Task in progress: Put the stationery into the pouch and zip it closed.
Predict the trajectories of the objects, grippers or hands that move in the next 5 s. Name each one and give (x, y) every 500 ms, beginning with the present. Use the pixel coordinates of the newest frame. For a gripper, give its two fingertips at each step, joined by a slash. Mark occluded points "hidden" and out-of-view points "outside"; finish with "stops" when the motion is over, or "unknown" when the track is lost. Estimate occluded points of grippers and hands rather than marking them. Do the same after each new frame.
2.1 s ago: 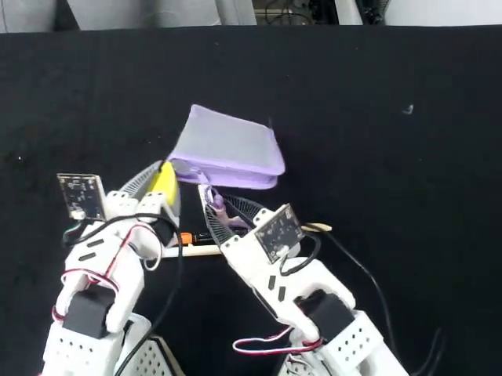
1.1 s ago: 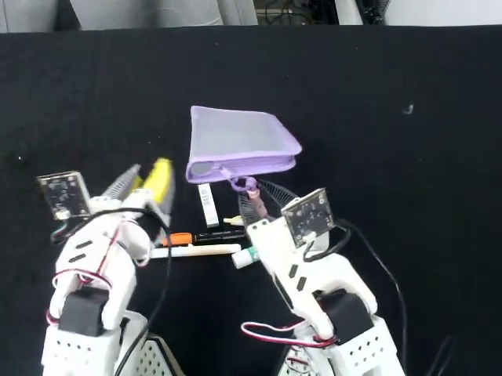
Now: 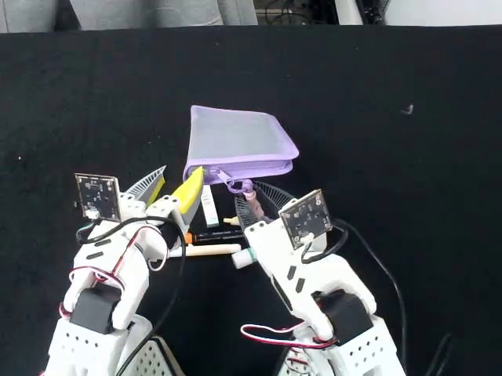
purple mesh zipper pouch: (238, 145) (240, 142) (246, 141) (251, 139) (243, 137) (230, 134) (233, 133) (246, 133) (248, 134) (252, 133) (255, 132)
left gripper: (166, 165)/(202, 166) (161, 162)/(192, 162) (171, 160)/(192, 161) (181, 159)/(191, 159) (173, 158)/(180, 158) (158, 157)/(165, 158) (156, 159)/(171, 160) (165, 163)/(194, 166) (182, 170)/(210, 179) (187, 163)/(217, 175) (188, 157)/(222, 169)
right gripper: (237, 189)/(251, 181) (236, 189)/(250, 181) (236, 189)/(249, 182) (236, 190)/(248, 182) (251, 183)/(263, 177) (271, 175)/(283, 169) (284, 170)/(296, 165) (289, 169)/(303, 164) stops

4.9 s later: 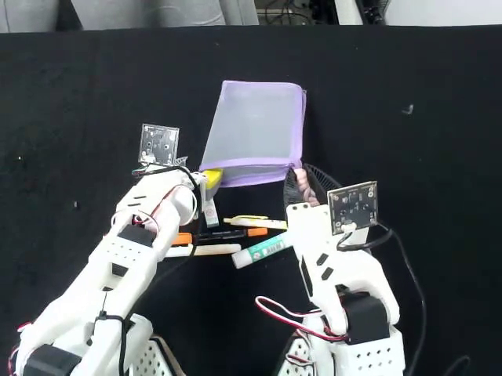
purple mesh zipper pouch: (255, 132) (255, 128) (253, 125) (233, 135) (194, 124) (163, 106) (146, 93) stops
white and cream pen: (186, 251) (186, 251) (186, 251) (186, 251) (186, 251) (186, 251) (186, 251) (186, 251) (186, 251) (185, 248) (185, 240)
left gripper: (187, 157)/(222, 170) (191, 153)/(222, 160) (195, 128)/(204, 127) (180, 136)/(189, 138) (143, 127)/(151, 130) (117, 106)/(123, 109) (99, 86)/(104, 90) stops
right gripper: (289, 169)/(303, 164) (289, 169)/(303, 164) (289, 169)/(303, 164) (287, 168)/(338, 157) (275, 177)/(340, 156) (247, 203)/(303, 165) (221, 225)/(265, 176) (203, 236)/(237, 187) (204, 251)/(228, 198) (209, 256)/(226, 209) (211, 249)/(221, 225)

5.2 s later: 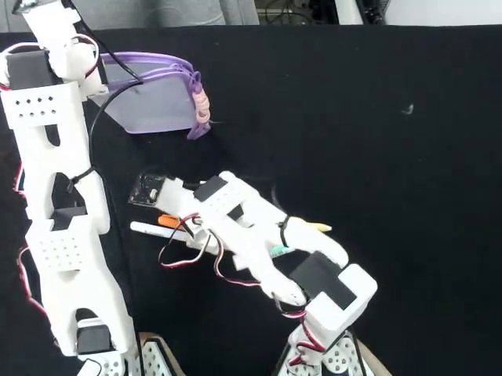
purple mesh zipper pouch: (146, 93) (146, 93) (147, 94) (158, 96) (184, 97) (191, 99) (193, 99) (193, 99) (193, 100) (193, 103) (193, 104)
white and cream pen: (185, 236) (206, 208) (211, 162) (238, 112) (258, 71) (242, 55) (226, 50) (215, 70) (215, 55) (210, 34) (204, 46)
orange and black marker: (210, 230) (223, 224) stops
left gripper: (100, 87)/(105, 91) (100, 87)/(105, 91) (101, 88)/(107, 92) (113, 95)/(119, 99) (144, 110)/(149, 114) (150, 114)/(156, 118) (153, 115)/(158, 119) (153, 115)/(158, 119) (153, 116)/(158, 120) stops
right gripper: (212, 244)/(217, 232) (222, 221)/(228, 212) (228, 184)/(238, 176) (249, 147)/(261, 138) (256, 112)/(274, 103) (234, 100)/(252, 93) (219, 93)/(235, 87) (211, 103)/(225, 97) (209, 91)/(224, 85) (203, 72)/(221, 67) (198, 69)/(218, 61)

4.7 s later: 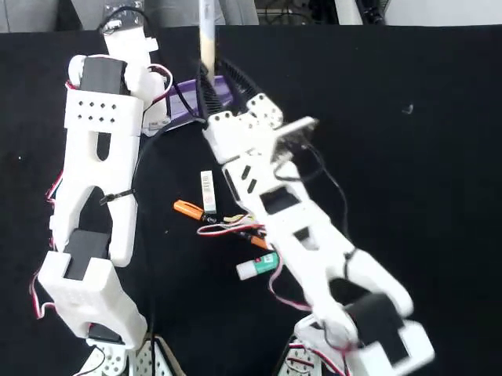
purple mesh zipper pouch: (193, 104) (193, 104) (193, 104) (182, 106) (167, 106) (153, 106) (143, 105) (141, 104) (141, 104) (141, 104) (137, 100)
white and cream pen: (207, 27) (202, 59) (197, 91) (184, 102) (176, 105) hidden hidden hidden hidden hidden hidden
orange and black marker: (223, 225) (223, 225) (223, 225) (223, 225) (223, 225) (223, 225) hidden hidden (223, 227) (235, 230) hidden
left gripper: (153, 119)/(158, 123) (151, 119)/(157, 123) (149, 119)/(155, 123) (136, 117)/(142, 121) (119, 115)/(124, 119) (102, 114)/(107, 117) (92, 114)/(97, 117) stops
right gripper: (201, 63)/(219, 60) (195, 73)/(217, 62) (190, 83)/(216, 65) (197, 84)/(226, 64) (202, 109)/(232, 89) (191, 167)/(221, 144) (168, 214)/(198, 186) (180, 224)/(205, 193) (186, 221)/(206, 198) (196, 214)/(207, 201) (215, 183)/(227, 174)

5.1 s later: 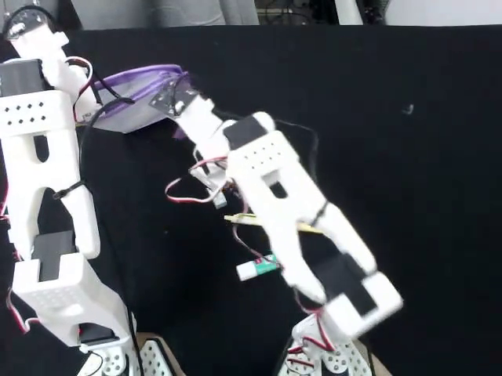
purple mesh zipper pouch: (136, 99) (139, 101) (153, 102) stops
orange and black marker: hidden hidden (220, 87) (223, 88) (201, 76) (191, 67) (191, 60) (180, 60) (179, 67) hidden hidden
left gripper: (89, 113)/(94, 117) (89, 114)/(94, 117) (110, 118)/(115, 122) (114, 119)/(120, 123) (115, 119)/(120, 123) (115, 119)/(120, 123) (115, 119)/(120, 123) (115, 119)/(120, 123) (115, 119)/(120, 123) (113, 119)/(119, 123) (110, 119)/(115, 123)
right gripper: (220, 175)/(231, 167) (201, 129)/(217, 119) (214, 64)/(236, 53) (227, 67)/(251, 55) (200, 56)/(222, 45) (187, 33)/(209, 25) (187, 26)/(209, 16) (174, 24)/(192, 17) (176, 38)/(205, 26) (193, 63)/(240, 40) (230, 108)/(276, 82)

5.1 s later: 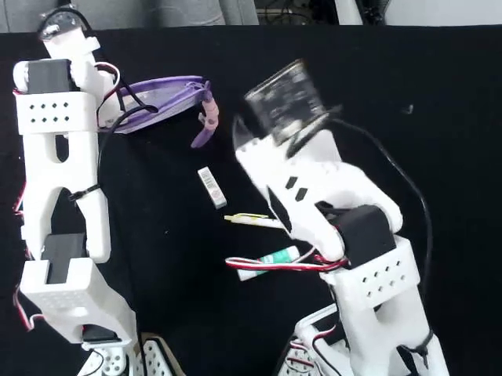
purple mesh zipper pouch: (153, 104) (153, 104) (153, 104) (154, 104) (161, 104) (169, 103) (222, 110) (251, 123) (253, 123) (253, 123) (246, 122)
white and cream pen: (159, 107) (159, 107) (159, 107) (160, 107) (165, 106) (171, 106) (218, 113) (248, 127) (248, 127) (248, 127) (242, 127)
orange and black marker: hidden hidden hidden hidden hidden hidden (210, 118) (242, 130) stops
yellow pen: (278, 224) (278, 224) hidden hidden hidden (296, 122) (326, 76) (331, 70) (303, 96) (291, 101) hidden
left gripper: (109, 119)/(115, 123) (109, 119)/(115, 123) (109, 119)/(115, 123) (110, 119)/(116, 123) (119, 120)/(125, 124) (128, 121)/(133, 125) (176, 125)/(181, 128) (202, 132)/(208, 136) (202, 132)/(208, 136) (202, 132)/(208, 136) (197, 130)/(202, 134)
right gripper: (237, 117)/(283, 91) (242, 213)/(266, 179) (261, 242)/(275, 202) (271, 232)/(281, 204) (276, 174)/(288, 156) (282, 117)/(295, 108) (315, 67)/(333, 60) (325, 61)/(348, 62) (296, 90)/(318, 89) (276, 82)/(310, 76) (285, 77)/(337, 67)

